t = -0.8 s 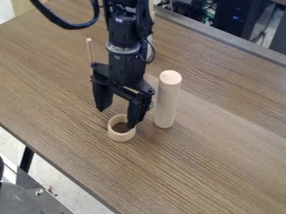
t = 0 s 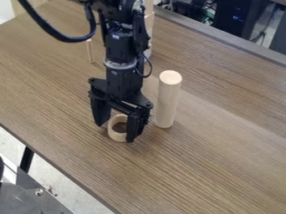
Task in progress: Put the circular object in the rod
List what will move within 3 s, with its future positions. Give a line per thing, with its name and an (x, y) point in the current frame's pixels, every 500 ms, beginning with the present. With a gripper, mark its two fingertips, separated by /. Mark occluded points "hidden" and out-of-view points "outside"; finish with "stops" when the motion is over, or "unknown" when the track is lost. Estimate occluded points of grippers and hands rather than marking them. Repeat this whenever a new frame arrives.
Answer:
wooden ring: (122, 128) (125, 119) (128, 110) (136, 102) (147, 95) (159, 88) (166, 84)
black robot gripper: (100, 126)/(130, 142) (105, 119)/(133, 134) (110, 113)/(137, 127) (118, 103)/(145, 117) (128, 92)/(157, 107) (138, 81)/(168, 97) (144, 74)/(175, 90)

